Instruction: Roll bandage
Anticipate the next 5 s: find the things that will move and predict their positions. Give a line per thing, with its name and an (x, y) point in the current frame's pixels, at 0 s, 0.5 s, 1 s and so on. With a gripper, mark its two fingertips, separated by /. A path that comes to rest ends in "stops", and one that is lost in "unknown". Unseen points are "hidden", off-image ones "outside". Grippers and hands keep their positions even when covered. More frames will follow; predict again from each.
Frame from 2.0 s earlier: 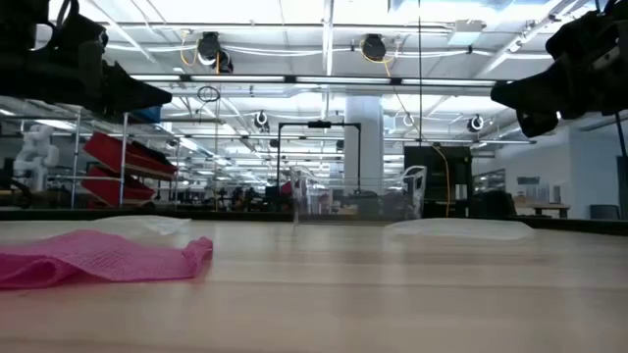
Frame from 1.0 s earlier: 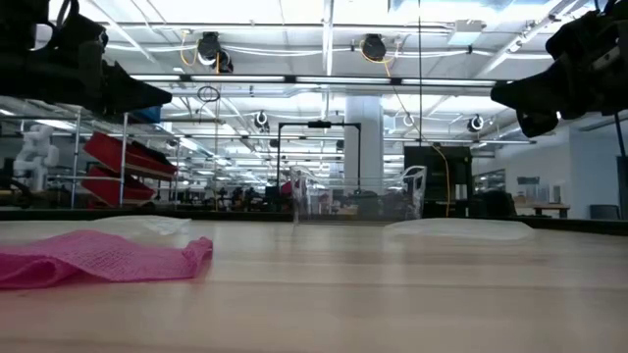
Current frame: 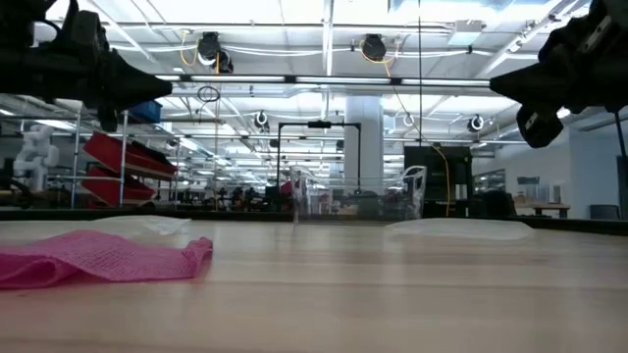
robot's left gripper: (170, 91)/(170, 89) (166, 82)/(165, 79) (146, 32)/(144, 27) (136, 69)/(134, 64) (108, 38)/(105, 31) (10, 87)/(6, 82) outside outside outside outside outside
robot's right gripper: (491, 87)/(491, 87) (492, 82)/(492, 82) (420, 78)/(420, 78) (287, 76)/(287, 77) (216, 98)/(218, 108) (200, 79)/(204, 94) (200, 82)/(205, 98) (212, 112)/(214, 124) (216, 117)/(217, 128) (222, 126)/(221, 137) (222, 119)/(221, 133)

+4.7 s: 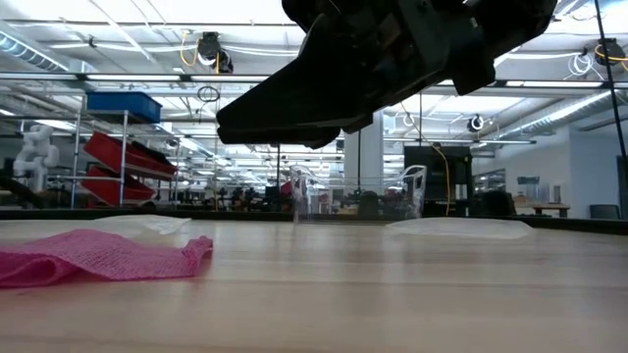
pink bandage: (86, 258) (86, 258) (86, 258) (86, 258) (86, 258) (86, 258) (86, 258) (86, 258) (72, 241) (49, 212) (87, 190)
robot's left gripper: outside outside outside outside outside outside outside outside outside outside (156, 82)/(145, 93)
robot's right gripper: (221, 122)/(220, 133) (222, 120)/(221, 134) (219, 121)/(222, 135) (219, 127)/(223, 137) (255, 193)/(258, 188) (262, 203)/(262, 194) (270, 212)/(269, 203) (270, 212)/(269, 203) (271, 208)/(270, 199) (330, 51)/(325, 55) (392, 44)/(387, 50)

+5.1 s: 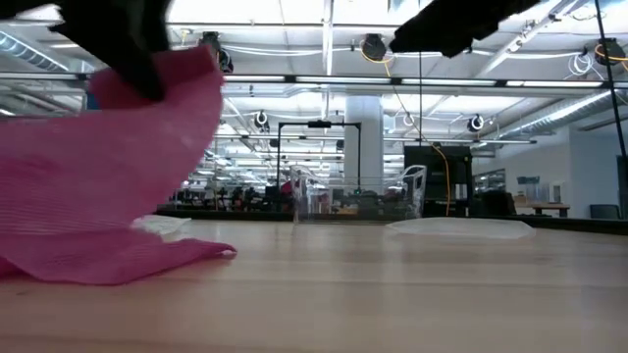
pink bandage: (98, 186) (152, 180) (209, 181) (235, 183) (234, 178) (248, 153) (278, 138) (312, 137) (347, 103) (356, 113) (365, 123)
robot's left gripper: (180, 86)/(169, 97) (287, 98)/(278, 107) (313, 91)/(306, 98) (322, 89)/(315, 94) (328, 77)/(320, 82) (307, 27)/(305, 31) outside outside outside outside outside
robot's right gripper: (397, 37)/(392, 46) (380, 50)/(374, 62) (362, 63)/(359, 70) (351, 64)/(348, 67) (348, 61)/(347, 62) (342, 38)/(342, 38) (345, 28)/(345, 28) outside outside outside outside

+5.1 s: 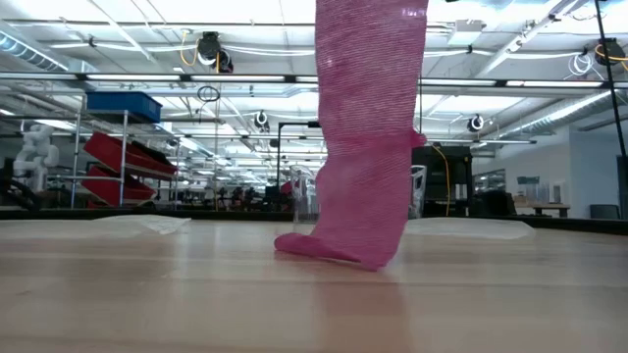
pink bandage: (367, 126) (360, 132) (382, 142) (394, 149) (371, 150) (370, 146) (356, 137) (353, 134) (345, 127) (353, 133) (336, 133)
robot's left gripper: outside outside (261, 7)/outside (297, 26)/(297, 19) (291, 43)/(295, 37) (296, 31)/(296, 30) (271, 1)/(271, 1) (270, 0)/outside outside outside outside
robot's right gripper: outside outside (411, 18)/(411, 18) (391, 53)/(391, 53) (357, 57)/(357, 57) (363, 40)/(363, 42) (387, 10)/(381, 53) (322, 22)/(322, 63) (310, 64)/(310, 64) (312, 119)/(312, 119) (394, 73)/(390, 103)

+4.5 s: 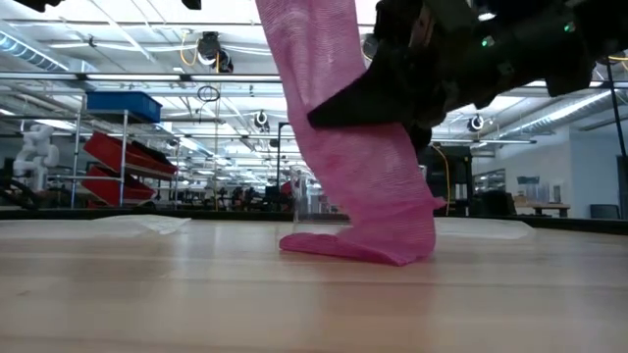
pink bandage: (353, 133) (336, 133) (330, 126) (312, 129) (308, 131) (316, 129) (320, 132) (319, 134) stops
robot's left gripper: outside outside outside outside outside outside outside outside (284, 2)/(284, 1) (287, 2)/outside (288, 4)/outside
robot's right gripper: (312, 119)/(312, 119) (394, 73)/(390, 103) outside/(382, 16) outside outside outside/(365, 1) outside/(358, 2) outside outside/(335, 8) (344, 10)/(344, 10) (348, 8)/(348, 8)

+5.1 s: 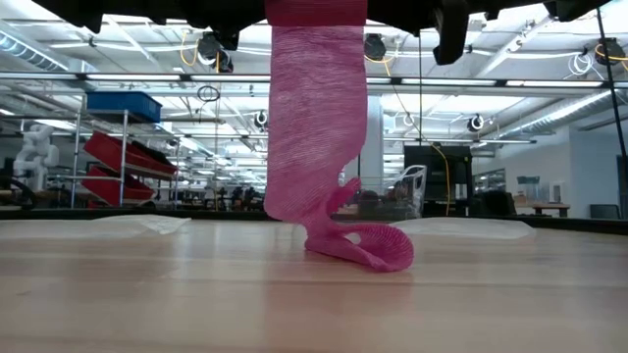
pink bandage: (316, 137) (313, 136) (310, 135) (309, 134) (308, 133) (326, 126) (352, 124) (348, 127) (351, 127) (349, 124) (345, 126)
robot's left gripper: (288, 2)/outside outside outside outside outside outside outside outside outside outside outside
robot's right gripper: (348, 8)/(348, 8) (355, 24)/(357, 23) outside outside/(376, 16) outside/(361, 14) outside/(361, 11) outside outside/(361, 9) outside (354, 47)/(354, 47) outside

